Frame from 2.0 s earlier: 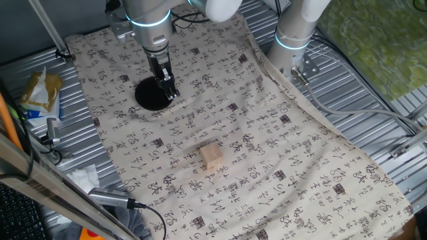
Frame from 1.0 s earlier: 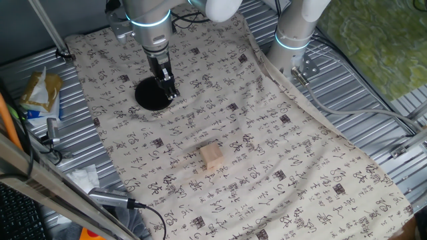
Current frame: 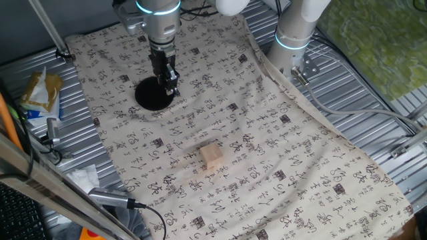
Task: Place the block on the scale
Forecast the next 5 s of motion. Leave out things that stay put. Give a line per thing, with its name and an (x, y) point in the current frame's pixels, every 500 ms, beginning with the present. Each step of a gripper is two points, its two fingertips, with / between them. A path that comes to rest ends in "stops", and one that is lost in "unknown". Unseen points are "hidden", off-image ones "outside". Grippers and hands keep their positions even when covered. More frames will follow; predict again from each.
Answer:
gripper: (167, 92)/(162, 85) (164, 89)/(164, 89) (165, 89)/(165, 89) (166, 91)/(164, 87) (170, 97)/(161, 85) (166, 102)/(154, 86) (166, 106)/(155, 89) (166, 107)/(154, 91) stops

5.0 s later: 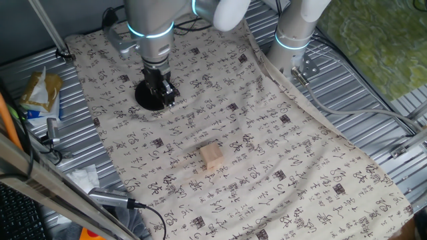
gripper: (166, 106)/(155, 94) (166, 106)/(154, 95) (166, 106)/(154, 95) (167, 105)/(155, 94) (168, 108)/(156, 98) (177, 120)/(166, 108) (186, 130)/(176, 117) (194, 136)/(184, 123) (195, 142)/(186, 128) (198, 149)/(190, 136) (204, 152)/(196, 138)

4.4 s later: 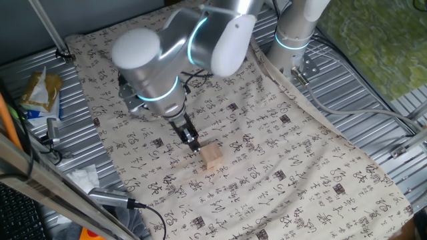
gripper: (197, 148)/(189, 134) (202, 152)/(195, 138) (206, 154)/(199, 140) (207, 153)/(200, 139) (208, 153)/(200, 139) (208, 153)/(199, 139) (210, 151)/(197, 140) (211, 150)/(197, 141) (210, 146)/(197, 136) (214, 143)/(199, 130) (214, 143)/(202, 128)

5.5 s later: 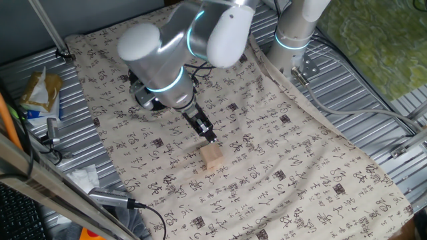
gripper: (214, 141)/(203, 127) (216, 141)/(201, 125) (218, 144)/(199, 123) (215, 153)/(201, 135) (214, 160)/(200, 142) (214, 160)/(200, 142) (214, 160)/(201, 142) (215, 160)/(201, 143) (215, 159)/(201, 142) (216, 160)/(200, 144) (216, 159)/(199, 145)

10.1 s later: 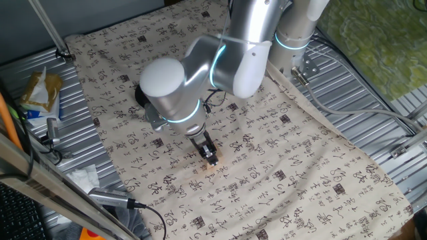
wooden block: (211, 155) (211, 155) (211, 155) (211, 155) (211, 155) (211, 155) (211, 155) (207, 148) (202, 141) (197, 135) (187, 125)
gripper: (214, 161)/(207, 147) (215, 162)/(207, 148) (214, 159)/(206, 144) (214, 162)/(203, 141) (214, 164)/(201, 142) (213, 166)/(201, 144) (213, 165)/(201, 147) (212, 163)/(203, 150) (209, 156)/(199, 144) (196, 139)/(185, 128) (185, 129)/(174, 119)

